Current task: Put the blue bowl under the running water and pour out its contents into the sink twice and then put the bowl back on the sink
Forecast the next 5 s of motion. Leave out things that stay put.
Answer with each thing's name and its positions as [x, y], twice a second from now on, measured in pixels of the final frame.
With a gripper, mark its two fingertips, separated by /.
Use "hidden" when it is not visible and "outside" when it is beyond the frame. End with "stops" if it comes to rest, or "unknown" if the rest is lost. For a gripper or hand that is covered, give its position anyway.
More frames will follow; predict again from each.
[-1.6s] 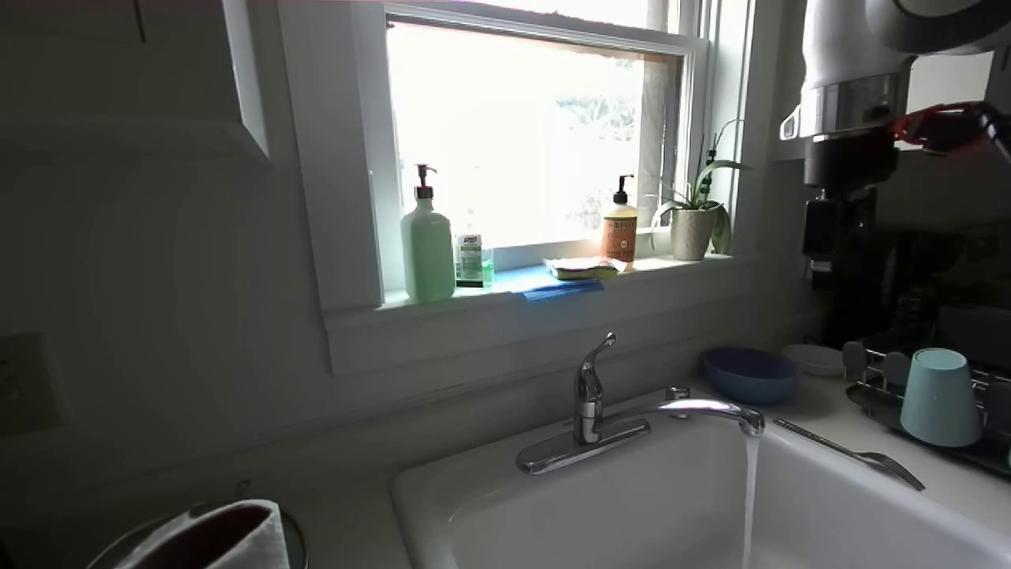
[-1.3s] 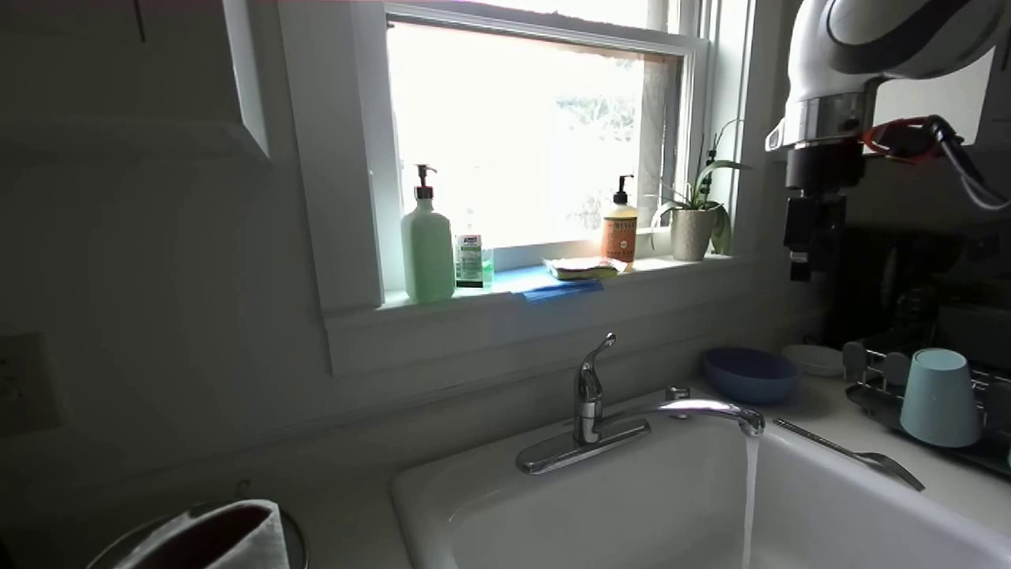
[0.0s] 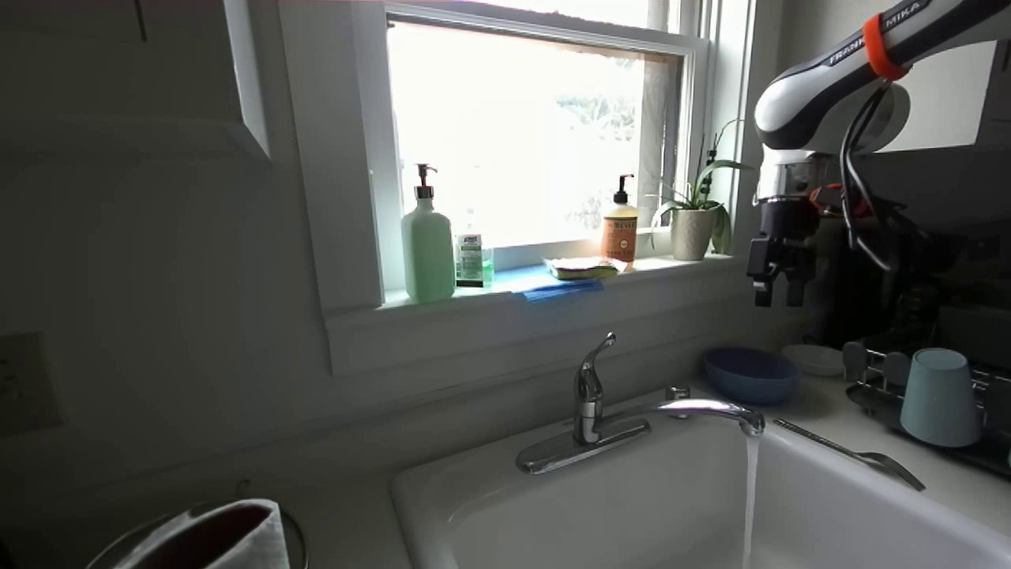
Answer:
blue bowl: [749, 375] [749, 375] [749, 375] [749, 375] [749, 375] [753, 377] [760, 376] [751, 363] [748, 353] [759, 367] [774, 392]
gripper: [795, 308]/[766, 309] [805, 329]/[774, 332] [798, 340]/[769, 344] [794, 352]/[765, 357] [798, 369]/[777, 373] [794, 373]/[789, 374] [789, 369]/[788, 369] [776, 349]/[775, 349] [771, 334]/[770, 335] [790, 354]/[789, 354] [809, 379]/[808, 379]

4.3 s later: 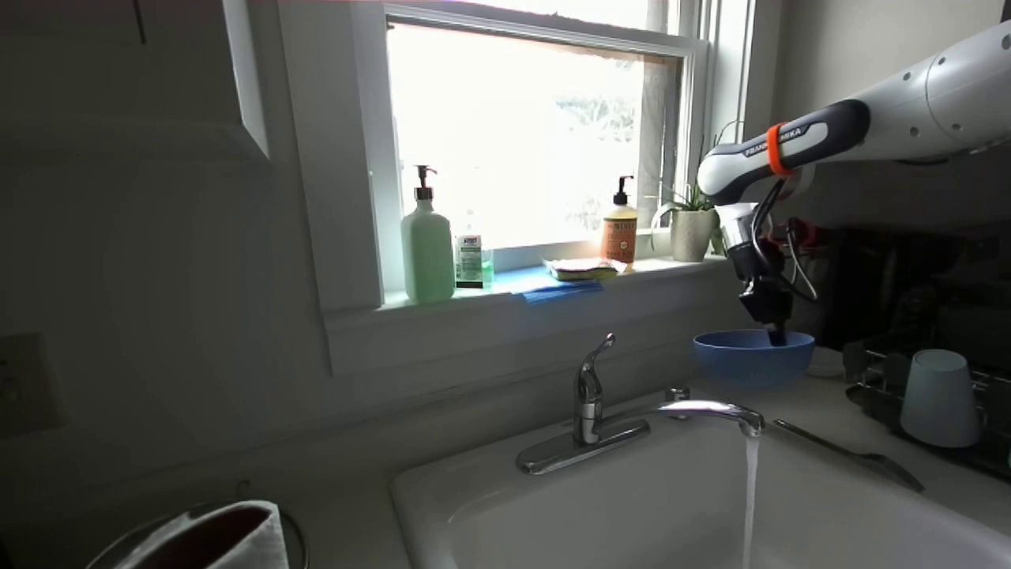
blue bowl: [753, 359] [769, 384] [785, 408] [802, 432] [810, 458] [819, 474] [825, 474] [816, 458] [800, 440] [771, 416] [744, 373]
gripper: [783, 345]/[782, 346] [801, 371]/[799, 371] [814, 381]/[813, 382] [829, 412]/[827, 412] [834, 438]/[833, 439] [826, 445]/[826, 446] [831, 444]/[830, 444] [823, 435]/[823, 436] [792, 398]/[792, 399] [757, 369]/[758, 371] [735, 321]/[735, 323]

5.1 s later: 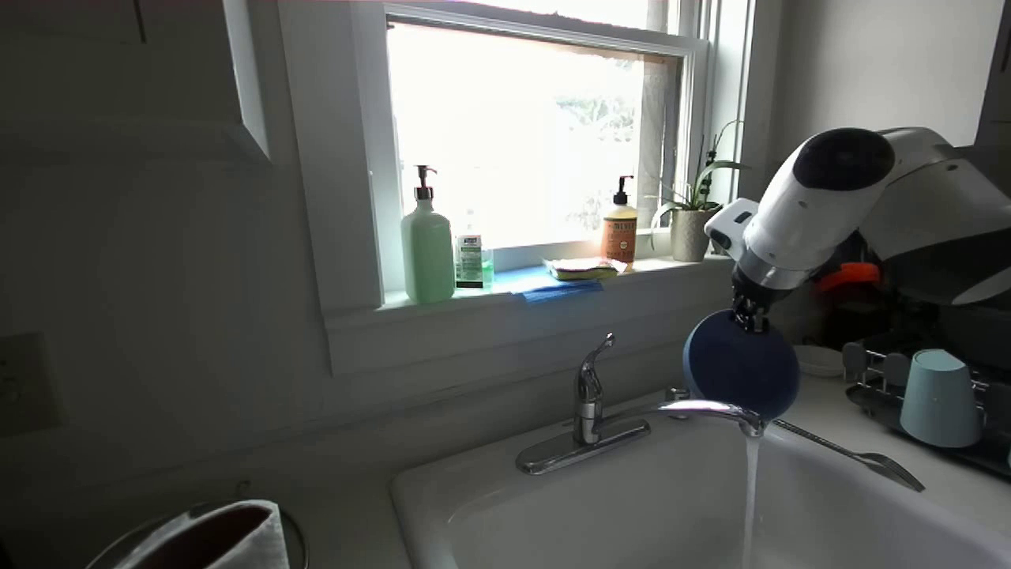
blue bowl: [741, 367] [735, 365] [728, 360] [720, 350] [721, 341] [752, 369] [795, 417] [824, 462] [801, 436] [793, 432] [791, 420]
gripper: [733, 316]/[733, 318] [730, 314]/[730, 316] [725, 308]/[725, 311] [722, 298]/[722, 301] [722, 284]/[722, 287] [754, 314]/[754, 317] [790, 364]/[790, 366] [823, 413]/[823, 415] [810, 391]/[809, 392] [809, 391]/[808, 392] [809, 382]/[809, 384]

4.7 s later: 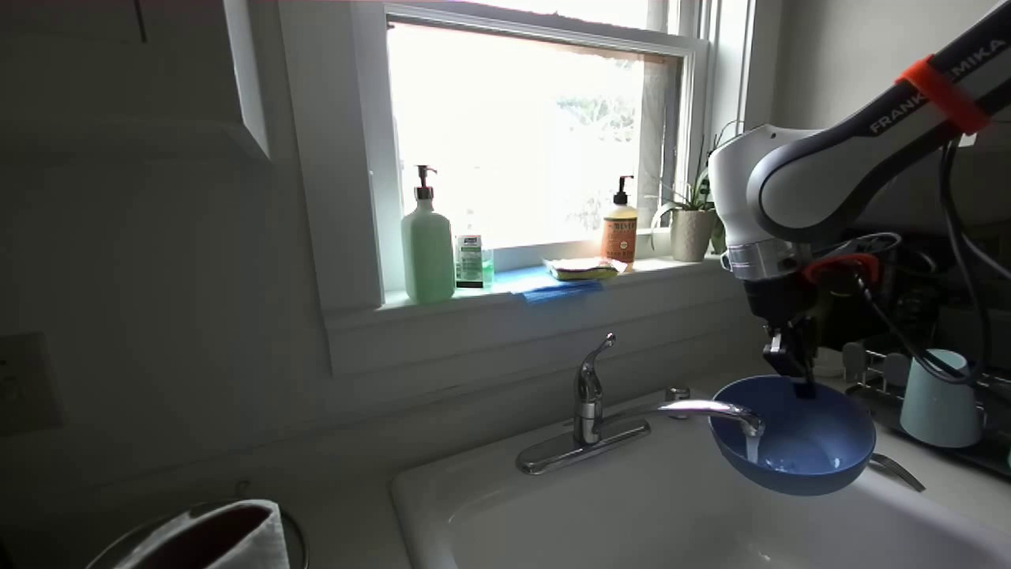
blue bowl: [791, 435] [790, 408] [774, 386] [753, 368] [746, 357] [746, 353] [746, 349] [752, 349] [763, 352] [773, 355] [774, 360]
gripper: [808, 394]/[807, 395] [805, 362]/[805, 364] [765, 335]/[765, 337] [740, 313]/[741, 315] [737, 301]/[737, 303] [730, 288]/[730, 291] [738, 290]/[738, 293] [768, 298]/[767, 300] [805, 310]/[805, 311] [812, 335]/[810, 336] [809, 350]/[808, 350]

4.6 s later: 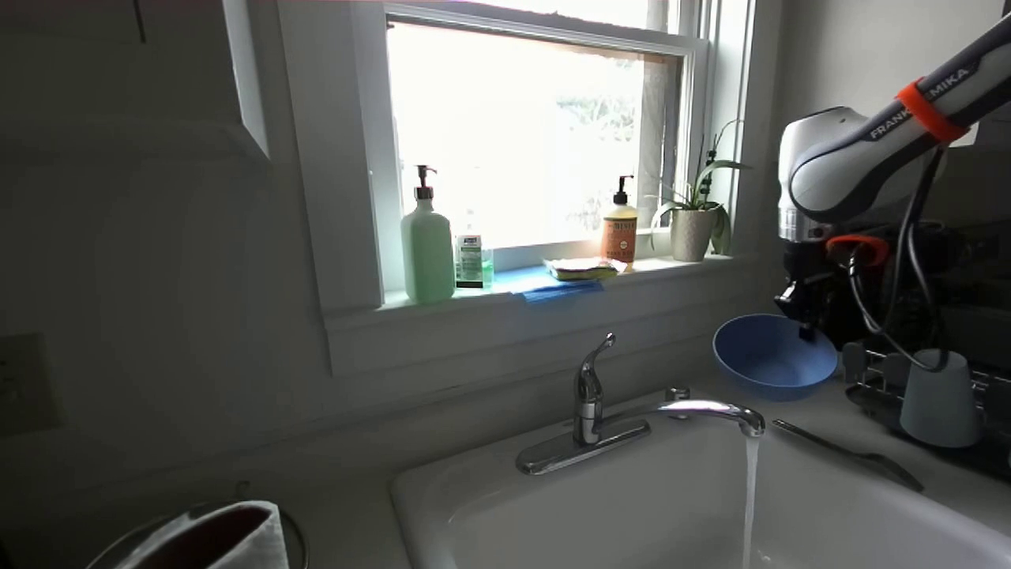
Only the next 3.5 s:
blue bowl: [776, 356] [773, 362] [770, 367] [765, 378] stops
gripper: [810, 338]/[808, 339] [811, 352]/[809, 352] [815, 356]/[812, 356] [808, 367]/[806, 367] [807, 365]/[784, 368] [805, 337]/[763, 345] [833, 329]/[790, 338] [876, 323]/[840, 327]

